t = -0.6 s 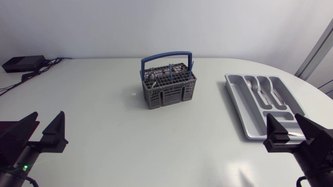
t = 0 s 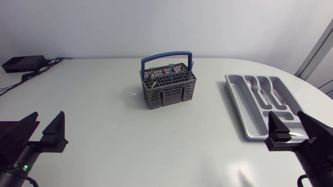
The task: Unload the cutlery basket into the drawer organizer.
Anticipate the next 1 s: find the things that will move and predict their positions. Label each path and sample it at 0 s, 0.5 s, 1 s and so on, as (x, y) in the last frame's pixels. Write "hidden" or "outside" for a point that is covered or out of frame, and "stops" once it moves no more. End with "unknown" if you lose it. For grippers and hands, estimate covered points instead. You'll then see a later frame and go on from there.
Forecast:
robot's left gripper: (47, 116) (65, 85) (103, 79)
robot's right gripper: (287, 117) (276, 96) (254, 99)

